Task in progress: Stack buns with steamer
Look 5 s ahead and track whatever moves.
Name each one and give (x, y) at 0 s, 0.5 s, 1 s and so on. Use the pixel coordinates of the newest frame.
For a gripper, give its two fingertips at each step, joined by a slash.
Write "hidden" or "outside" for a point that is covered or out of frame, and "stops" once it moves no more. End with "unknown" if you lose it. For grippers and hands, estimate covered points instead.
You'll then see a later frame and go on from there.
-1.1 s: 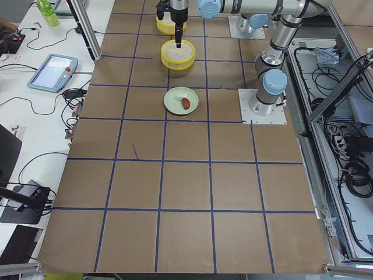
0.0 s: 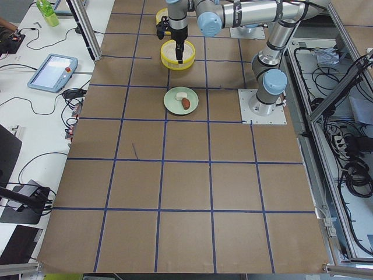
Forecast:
white bun: (181, 96) (181, 96) (181, 96) (180, 96) (179, 94) (178, 88) (178, 76) (178, 63) (178, 58) hidden hidden
yellow steamer tier: (171, 22) (171, 22) (171, 21) (171, 18) (171, 14) (171, 11) (171, 9) (172, 8) (172, 13) (173, 25) (175, 37)
right gripper: (181, 64)/(180, 59) (182, 78)/(181, 74) (183, 93)/(183, 89) (183, 96)/(182, 92) (181, 95)/(180, 91) (180, 87)/(180, 84) (180, 71)/(180, 67) (179, 55)/(180, 51) (178, 53)/(180, 50) (177, 73)/(179, 69) (176, 92)/(177, 88)
left gripper: outside outside (169, 13)/(168, 11) (170, 10)/(169, 8) (170, 6)/(170, 4) (171, 3)/(171, 1) outside outside outside outside (175, 31)/(175, 29)

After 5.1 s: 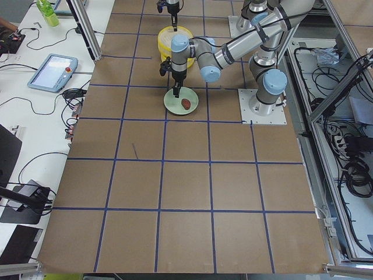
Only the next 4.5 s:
brown bun: (186, 104) (185, 104) (185, 103) (183, 94) (179, 74) (176, 63) (173, 56) (171, 49) stops
right gripper: (176, 97)/(177, 93) (179, 100)/(180, 96) (181, 102)/(182, 98) (181, 94)/(182, 90) (178, 74)/(178, 70) (175, 61)/(176, 57) (173, 52)/(174, 48) (171, 42)/(173, 39) (171, 45)/(172, 41) (175, 49)/(176, 45)

